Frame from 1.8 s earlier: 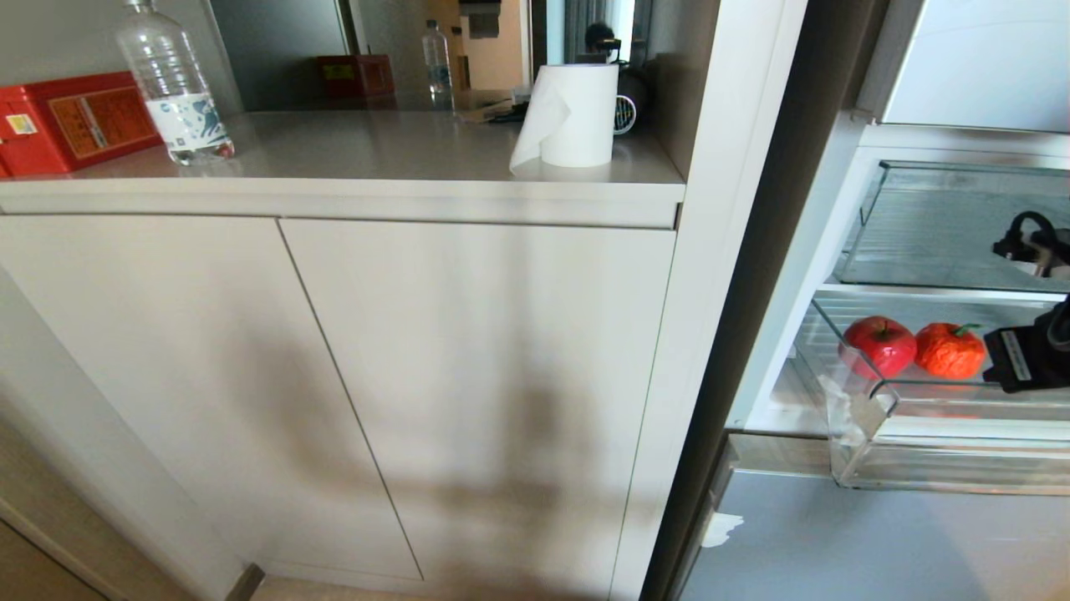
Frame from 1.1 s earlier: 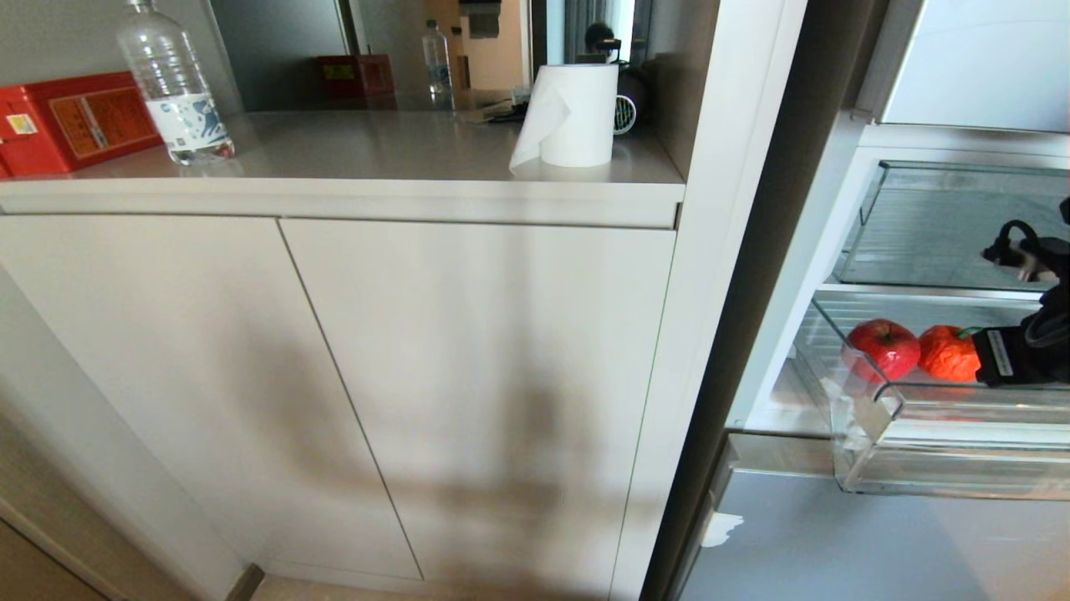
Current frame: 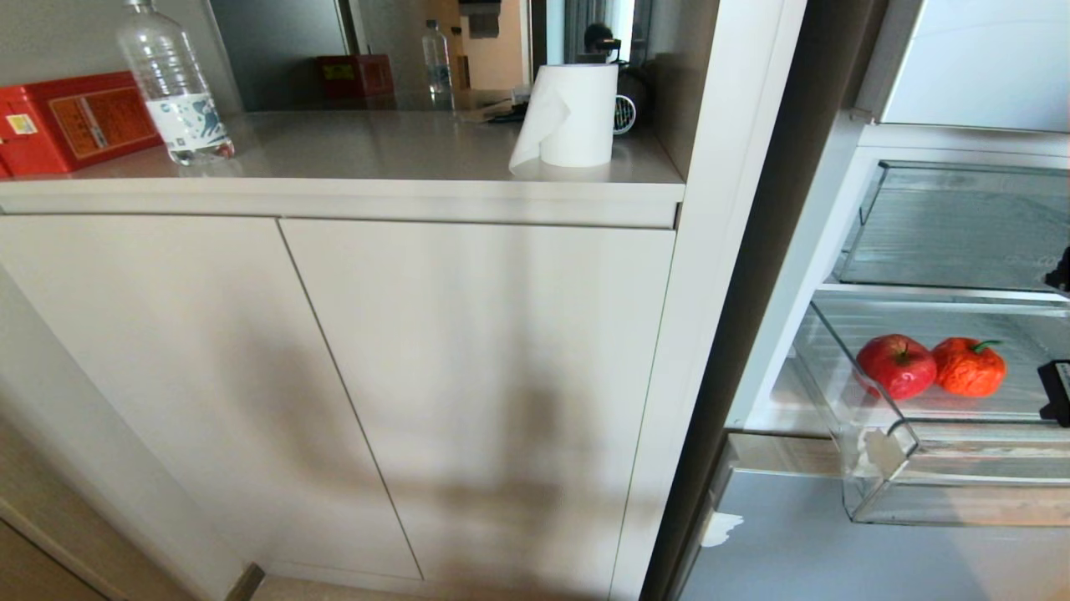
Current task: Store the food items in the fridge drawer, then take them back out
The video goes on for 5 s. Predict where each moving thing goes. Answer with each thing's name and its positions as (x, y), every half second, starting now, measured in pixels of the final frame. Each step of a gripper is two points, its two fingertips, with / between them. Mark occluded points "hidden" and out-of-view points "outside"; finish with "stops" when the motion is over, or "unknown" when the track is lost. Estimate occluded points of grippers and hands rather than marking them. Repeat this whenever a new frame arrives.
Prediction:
red apple: (896, 367) (900, 371) (901, 372) (902, 374) (907, 384) (914, 394) (916, 397) (916, 397) (922, 405) (930, 426) (933, 467)
small orange pumpkin: (968, 367) (973, 372) (975, 374) (976, 375) (982, 383) (990, 393) stops
clear plastic fridge drawer: (1001, 381) (1006, 385) (1008, 387) (1010, 389) (1017, 399) (1025, 409) stops
robot's right gripper: (1042, 411)/(1044, 411) (1030, 393)/(1033, 393) (960, 357)/(962, 357) (942, 371)/(944, 371) (1011, 419)/(1013, 419) outside (1008, 392)/(1027, 393) (914, 368)/(976, 371) (879, 369)/(954, 371) (869, 381)/(948, 384) (880, 393)/(967, 394)

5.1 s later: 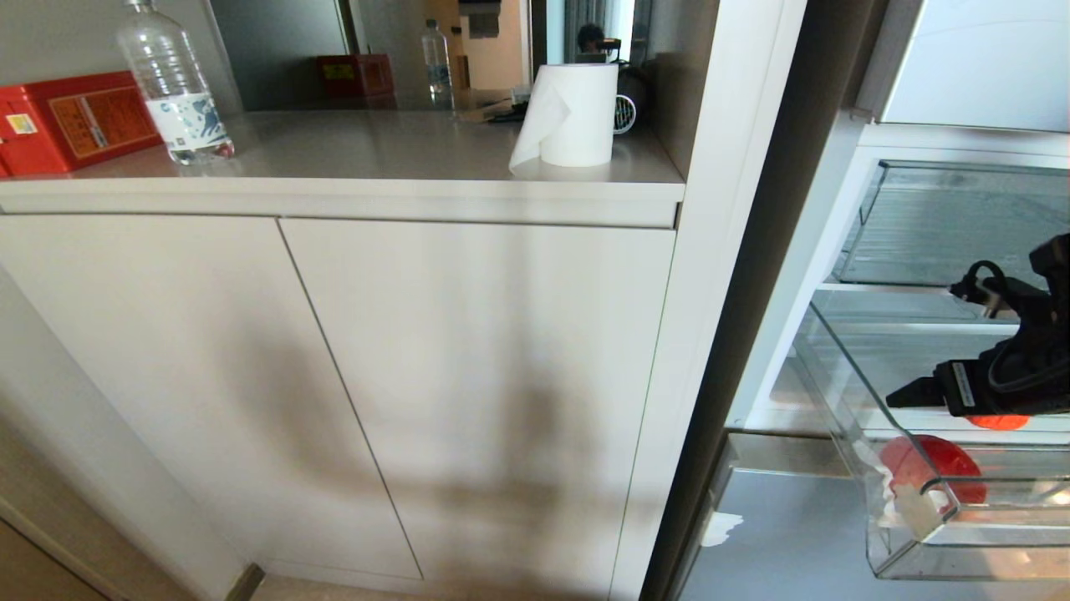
red apple: (933, 472) (935, 473) (942, 474) (940, 476) (941, 476) (951, 473) (972, 458) (1001, 438) (1057, 401) hidden hidden
robot's right gripper: (882, 395)/(969, 396) (889, 431)/(979, 430) (883, 452)/(971, 450) (903, 464)/(996, 461) (893, 467)/(982, 464) (897, 465)/(957, 463) (909, 443)/(968, 441) (951, 427)/(1016, 425) (1023, 381)/outside outside outside

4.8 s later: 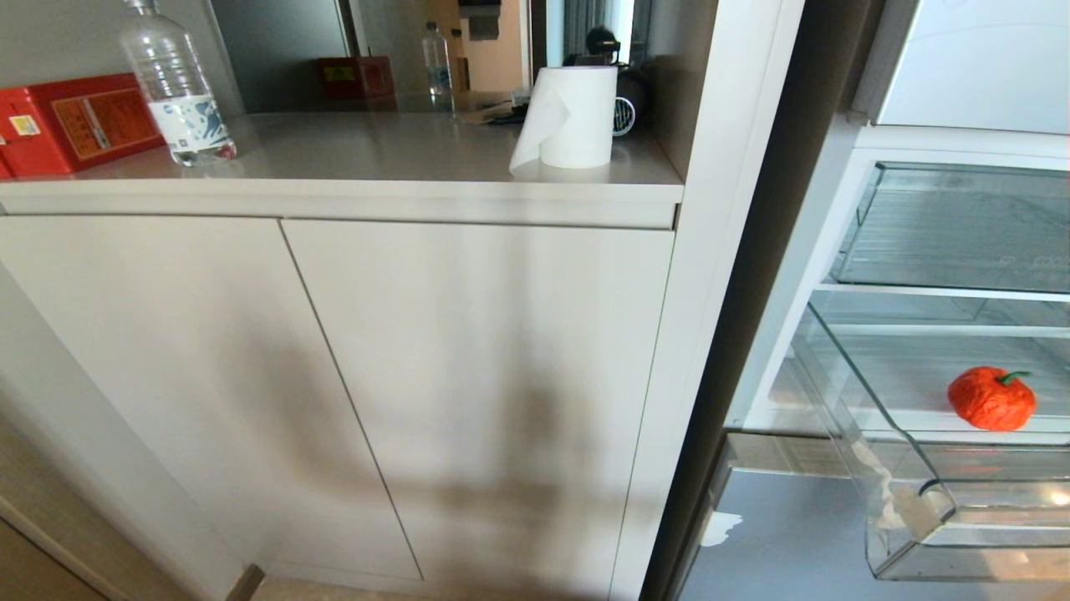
small orange pumpkin: (991, 399) (991, 399) (987, 397) (924, 377) (741, 328) (608, 313) (562, 312) stops
clear plastic fridge drawer: (1030, 414) (1030, 414) (1025, 413) (959, 395) (769, 348) (621, 334) (570, 332) stops

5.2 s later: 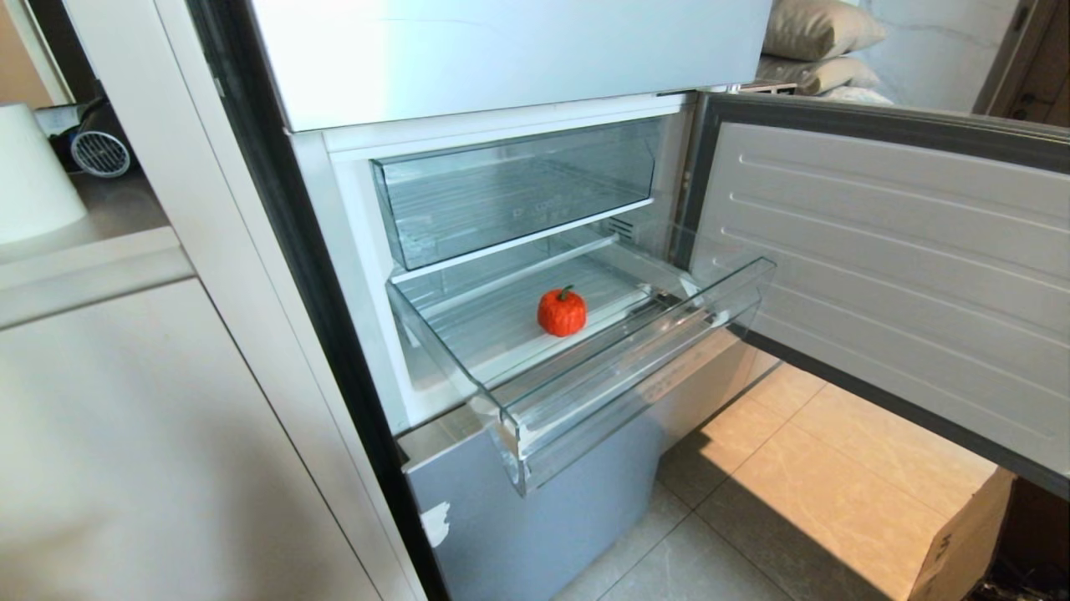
small orange pumpkin: (562, 312) (562, 312) (562, 312) (562, 312) (562, 312) (562, 312) (562, 312) (562, 312) (562, 312) (586, 313) (635, 314)
clear plastic fridge drawer: (570, 332) (570, 332) (570, 332) (570, 332) (570, 332) (570, 332) (570, 332) (570, 332) (570, 332) (598, 333) (652, 334)

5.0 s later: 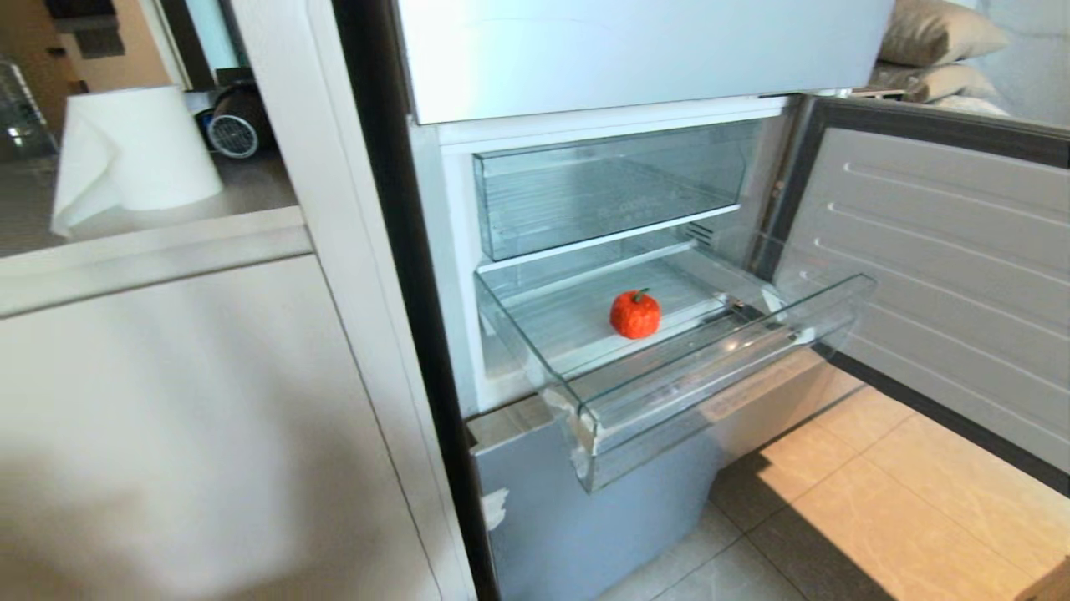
small orange pumpkin: (635, 314) (778, 336) (819, 346) (819, 346) (819, 346) (819, 346) (819, 346) (819, 346) (821, 345) (833, 337) (844, 329)
clear plastic fridge drawer: (652, 334) (810, 355) (853, 364) stops
robot's right gripper: outside outside outside outside (926, 309)/(992, 312) (835, 311)/(908, 319) (799, 330)/(872, 338) (785, 327)/(855, 338) (777, 330)/(846, 341) (784, 336)/(834, 345) (800, 327)/(849, 335)

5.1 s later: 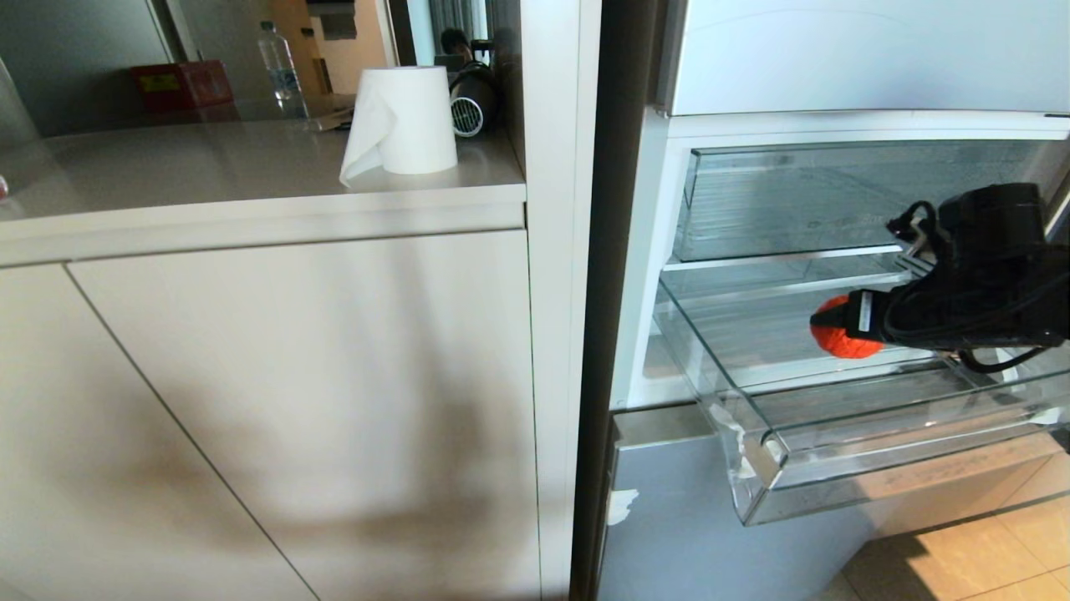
clear plastic fridge drawer: (853, 364) (853, 364) (853, 364) (853, 364) (853, 364) (738, 343) (577, 333) (495, 334) (466, 337) stops
robot's right gripper: (813, 316)/(865, 325) (962, 268)/(1032, 278) outside outside outside outside outside outside outside outside outside

